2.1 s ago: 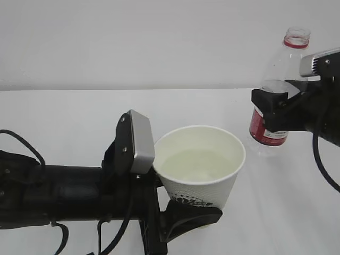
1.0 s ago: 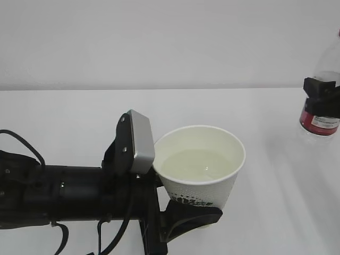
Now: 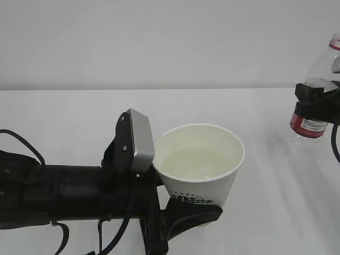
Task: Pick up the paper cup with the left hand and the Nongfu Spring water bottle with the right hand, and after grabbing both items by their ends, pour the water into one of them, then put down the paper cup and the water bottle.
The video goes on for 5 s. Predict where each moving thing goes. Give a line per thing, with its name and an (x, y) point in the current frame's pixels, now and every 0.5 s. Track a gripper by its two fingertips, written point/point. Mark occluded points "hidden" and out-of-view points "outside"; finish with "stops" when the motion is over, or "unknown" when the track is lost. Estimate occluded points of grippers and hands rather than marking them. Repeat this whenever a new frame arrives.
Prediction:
white paper cup: (198, 171) (197, 168) (196, 165) (195, 163) (195, 163) (195, 163) (195, 163) (194, 160) (192, 156) (187, 149) (168, 129)
clear water bottle with red label: (318, 92) (309, 95) (301, 98) (293, 101) (285, 96) stops
robot's left gripper: (204, 177)/(216, 208) (203, 175)/(216, 205) (201, 171)/(214, 200) (200, 170)/(214, 198) (200, 170)/(214, 198) (200, 170)/(214, 198) (200, 170)/(214, 198) (201, 169)/(215, 197) (201, 168)/(215, 197) (199, 160)/(214, 185) (184, 141)/(200, 163)
robot's right gripper: (300, 92)/(328, 89) (286, 89)/(312, 86) (279, 100)/(302, 96) (278, 100)/(301, 96) (276, 89)/(307, 84) (275, 89)/(306, 85) (280, 92)/(312, 87) (292, 95)/(327, 90) (294, 104)/(328, 98) stops

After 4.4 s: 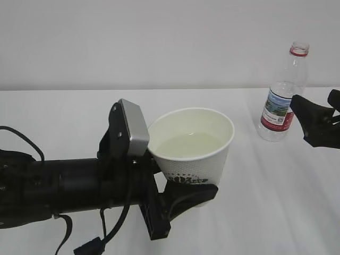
white paper cup: (191, 153) (172, 133) (152, 113) (128, 101) (100, 89) (79, 84) (59, 77) (47, 74) (41, 82) (35, 91) (32, 100)
robot's left gripper: (202, 165)/(216, 193) (188, 144)/(204, 166) (163, 126)/(179, 144) (139, 113)/(155, 127) (112, 102)/(129, 113) (90, 95)/(108, 104) (71, 89)/(90, 96) (58, 87)/(78, 92) (53, 98)/(73, 102) (42, 103)/(63, 105) (39, 115)/(60, 115)

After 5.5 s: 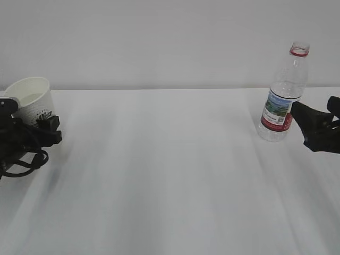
white paper cup: (33, 107) (33, 112) (33, 117) (33, 122) (33, 126) stops
robot's left gripper: (38, 121)/(59, 121) (38, 125)/(59, 125) (39, 131)/(60, 131) (36, 130)/(63, 129) (34, 140)/(61, 139) (31, 144)/(59, 143) (19, 152)/(48, 151) (6, 140)/(37, 139) outside/(28, 118) outside/(12, 96) outside
robot's right gripper: (294, 110)/(326, 105) (294, 114)/(325, 108) (294, 114)/(325, 109) (294, 114)/(325, 109) (294, 114)/(325, 109) (294, 114)/(325, 109) (294, 114)/(325, 109) (296, 110)/(327, 103) (310, 95)/outside (327, 87)/outside outside

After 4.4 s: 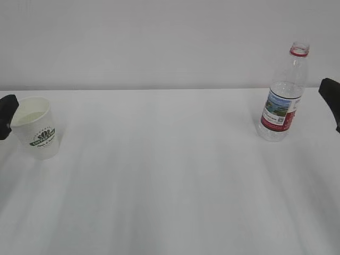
robot's left gripper: outside/(14, 98) outside outside outside outside stops
robot's right gripper: (324, 88)/outside outside outside outside outside outside outside outside stops

